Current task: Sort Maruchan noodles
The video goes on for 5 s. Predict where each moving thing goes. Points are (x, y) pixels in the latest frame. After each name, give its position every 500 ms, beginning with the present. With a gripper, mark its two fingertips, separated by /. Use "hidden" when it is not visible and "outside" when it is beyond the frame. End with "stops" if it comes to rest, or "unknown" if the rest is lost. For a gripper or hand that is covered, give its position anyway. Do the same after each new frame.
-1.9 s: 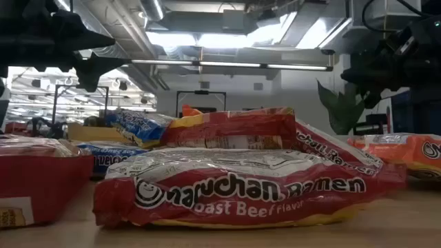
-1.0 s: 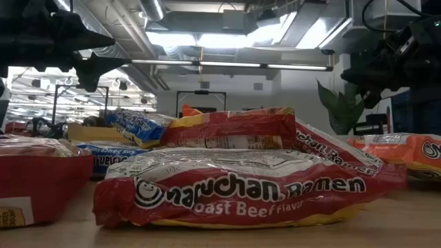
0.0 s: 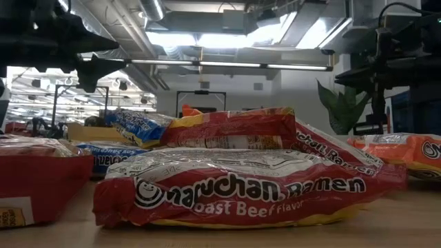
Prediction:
blue soy sauce ramen packet: (143, 128) (143, 128) (143, 128) (143, 128) (143, 128) (143, 128) (143, 128) (143, 128) (142, 129) (141, 129) (138, 118)
red roast beef ramen packet: (245, 188) (245, 188) (245, 188) (245, 188) (245, 188) (245, 188) (245, 188) (245, 188) (248, 190) (265, 198) (276, 202)
red and yellow ramen packet: (229, 131) (229, 131) (229, 131) (229, 131) (229, 131) (229, 131) (229, 131) (229, 131) (231, 131) (240, 130) (243, 130)
red beef ramen packet: (331, 152) (331, 152) (331, 152) (331, 152) (331, 152) (331, 152) (331, 152) (331, 152) (334, 152) (346, 152) (349, 152)
dark red ramen packet: (34, 180) (34, 180) (34, 180) (34, 180) (34, 180) (34, 180) (34, 180) (34, 180) (34, 180) (30, 180) (21, 176)
robot's left gripper: (126, 64)/(119, 47) (122, 41)/(122, 24) (104, 6)/outside outside (135, 24)/(135, 1) (130, 31)/(137, 10) (133, 72)/(142, 57) (138, 109)/(151, 95) (153, 139)/(166, 124) (151, 142)/(159, 131) (151, 117)/(159, 105)
robot's right gripper: (334, 80)/(334, 82) (341, 42)/(340, 44) (348, 31)/(348, 34) (348, 35)/(347, 37) (340, 49)/(339, 56) (340, 22)/(337, 35) (327, 25)/(325, 47) (325, 36)/(324, 56) (326, 40)/(326, 60) (324, 46)/(326, 65) (324, 47)/(326, 66)

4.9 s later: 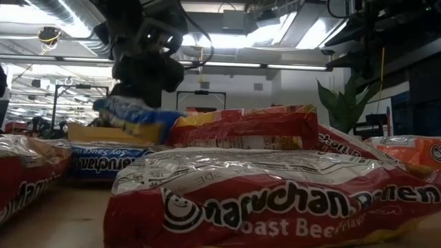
blue soy sauce ramen packet: (139, 120) (134, 109) (129, 98) (122, 103) (118, 124) (116, 132) hidden hidden hidden hidden hidden
robot's left gripper: (149, 125)/(157, 112) (162, 85)/(170, 72) (129, 84)/(138, 79) (107, 94)/(117, 91) (103, 126)/(113, 122) (106, 129)/(118, 124) (113, 127)/(130, 117) (112, 111)/(130, 103) (102, 119)/(119, 109) (101, 141)/(120, 129) (104, 162)/(124, 149)
robot's right gripper: (324, 47)/(326, 66) (324, 48)/(326, 67) (323, 51)/(326, 69) (322, 53)/(326, 70) stops

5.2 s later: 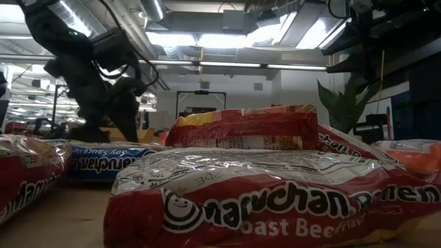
blue soy sauce ramen packet: (134, 152) (134, 151) (134, 138) (143, 121) (151, 103) (154, 91) (132, 107) (118, 121) (113, 127) stops
robot's left gripper: (119, 162)/(136, 147) (127, 157)/(137, 148) (139, 136)/(142, 132) (152, 108)/(152, 108) (157, 84)/(157, 84) (143, 82)/(143, 82) (118, 96)/(118, 96) (105, 111)/(105, 111) (102, 120)/(103, 120) (95, 126)/(104, 122) (95, 125)/(107, 120)

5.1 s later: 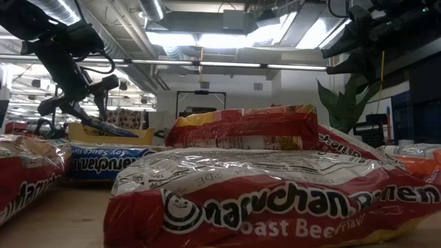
blue soy sauce ramen packet: hidden hidden hidden hidden hidden hidden hidden hidden (38, 153) (48, 145) (91, 134)
blue soy sauce ramen packet: (113, 162) (113, 162) (113, 162) (113, 162) (113, 162) (113, 162) (113, 162) (113, 162) (120, 162) (143, 163) (170, 163)
red and yellow ramen packet: (243, 130) (243, 130) (243, 130) (243, 130) (243, 130) (243, 130) (243, 130) (243, 130) (248, 130) (283, 132) (314, 140)
red beef ramen packet: (349, 152) (349, 152) (349, 152) (349, 152) (349, 152) (349, 152) (349, 152) (349, 152) (351, 150) (372, 148) (390, 146)
dark red ramen packet: (21, 176) (21, 176) (21, 176) (21, 176) (21, 176) (21, 176) (21, 176) (21, 176) (24, 175) (33, 176) (32, 176)
orange ramen packet: (420, 164) (420, 164) (420, 164) (420, 164) (420, 164) (420, 164) (420, 164) (420, 164) (421, 164) (433, 164) hidden
orange ramen packet: hidden hidden hidden hidden hidden hidden hidden hidden hidden (240, 137) (248, 141)
robot's left gripper: (95, 125)/(107, 120) (103, 121)/(116, 114) (96, 124)/(111, 118) (96, 115)/(111, 109) (123, 95)/(134, 82) (57, 111)/(70, 98) (29, 127)/(46, 118) (10, 156)/(33, 145) (20, 166)/(42, 152) (58, 144)/(66, 138) (104, 120)/(105, 120)

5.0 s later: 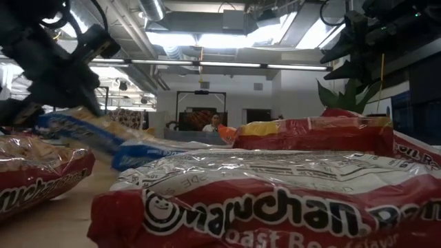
blue soy sauce ramen packet: (91, 134) (151, 99) (153, 85) (135, 104) (123, 116) (119, 121) stops
blue soy sauce ramen packet: (170, 163) (181, 164) stops
red and yellow ramen packet: (314, 140) (318, 148) stops
robot's left gripper: (104, 120)/(105, 120) (137, 89)/(137, 89) (135, 76)/(135, 76) (119, 93)/(119, 93) (108, 105)/(108, 105) (106, 112)/(106, 112) (103, 113)/(107, 111) (100, 115)/(109, 109) (100, 115)/(109, 109) (109, 89)/(118, 84) (136, 54)/(142, 46)
robot's right gripper: (319, 64)/(324, 79) (320, 64)/(324, 79) (319, 66)/(324, 80) (319, 66)/(324, 80) (319, 68)/(324, 81) (319, 68)/(325, 81) (319, 68)/(325, 81) (319, 68)/(325, 81) (319, 68)/(324, 81) (319, 67)/(324, 81) (308, 73)/(310, 88)

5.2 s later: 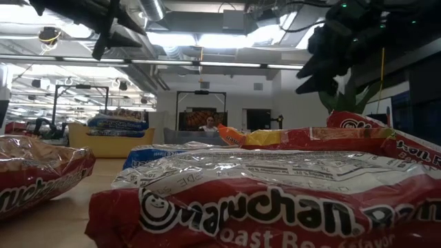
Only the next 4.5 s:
blue soy sauce ramen packet: (181, 164) (181, 164) (181, 164) (181, 164) (181, 164) (181, 164) (184, 164) (191, 165) (200, 163) (205, 161)
red roast beef ramen packet: (274, 210) (274, 210) (274, 210) (274, 210) (274, 210) (271, 210) (264, 210) (263, 211) (260, 213) (258, 215)
red and yellow ramen packet: (318, 148) (318, 148) (318, 148) (318, 148) (318, 148) (325, 150) (341, 155) (355, 156) (371, 156) (380, 156)
red beef ramen packet: (393, 146) (393, 146) (393, 146) (393, 146) (393, 146) (394, 146) (396, 147) (401, 146) (409, 145) (415, 145)
robot's left gripper: (143, 45)/(147, 35) (152, 52)/(155, 40) (150, 83)/(156, 71) (155, 115)/(166, 102) (173, 141)/(188, 122) (164, 167)/(181, 148) (175, 159)/(192, 139) (187, 174)/(206, 147) (191, 169)/(205, 150) (204, 157)/(204, 156)
robot's right gripper: (297, 79)/(296, 93) (273, 90)/(271, 98) (278, 93)/(276, 101) (282, 96)/(280, 104) (286, 98)/(283, 106) stops

